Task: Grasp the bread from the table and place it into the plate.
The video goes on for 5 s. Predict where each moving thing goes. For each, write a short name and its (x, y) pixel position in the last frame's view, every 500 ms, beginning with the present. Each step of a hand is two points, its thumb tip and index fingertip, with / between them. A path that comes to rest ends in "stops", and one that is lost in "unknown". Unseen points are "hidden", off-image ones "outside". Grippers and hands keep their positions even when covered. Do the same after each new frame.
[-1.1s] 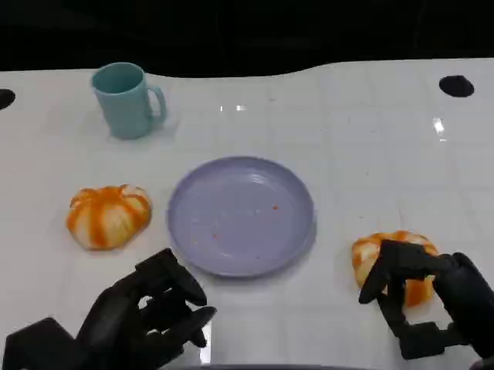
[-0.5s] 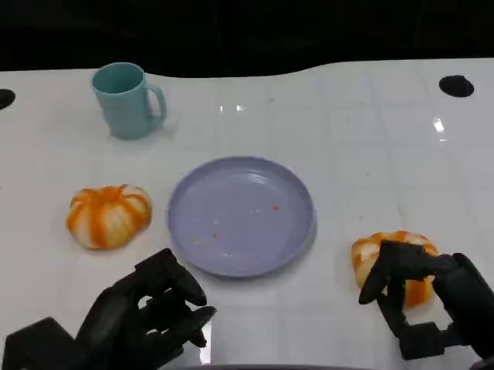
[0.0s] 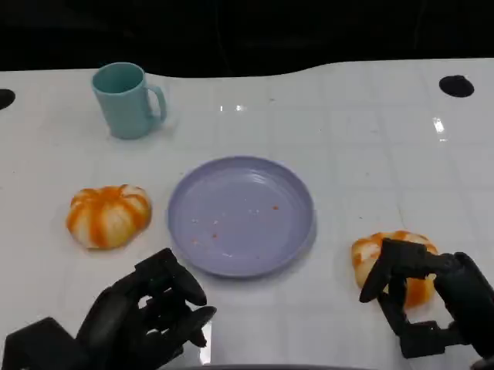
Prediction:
orange-striped bread bun: (395, 269) (395, 269) (395, 269) (394, 269) (393, 269) (392, 268) (386, 253) (379, 237) (355, 215) (309, 187) (272, 184)
left robot hand: (215, 310)/(205, 304) (216, 310)/(205, 304) (218, 311)/(207, 306) (221, 313)/(209, 308) (223, 314)/(211, 309) (225, 315)/(213, 310) stops
right robot hand: (380, 294)/(363, 301) (379, 301)/(345, 258) (402, 318)/(354, 240) (409, 320)/(359, 239) (406, 315)/(359, 243) (403, 310)/(359, 246) (383, 286)/(354, 235) (369, 270)/(350, 231) (344, 251)/(328, 211) (298, 224)/(285, 183) (264, 220)/(247, 181)

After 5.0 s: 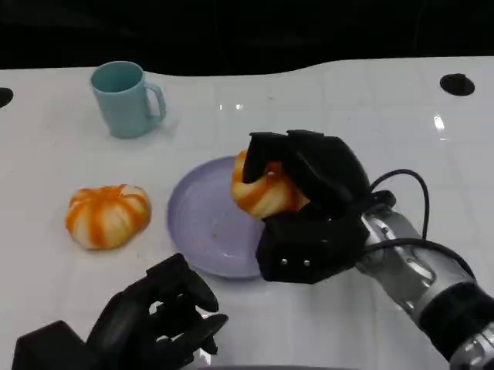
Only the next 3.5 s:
orange-striped bread bun: (272, 184) (252, 190) (218, 220) stops
right robot hand: (264, 220)/(247, 181) (248, 224)/(220, 167) (238, 220)/(214, 147) (253, 243)/(225, 160) (290, 267)/(261, 191) (330, 288)/(300, 245) (374, 303)/(350, 311) (393, 304)/(372, 317)

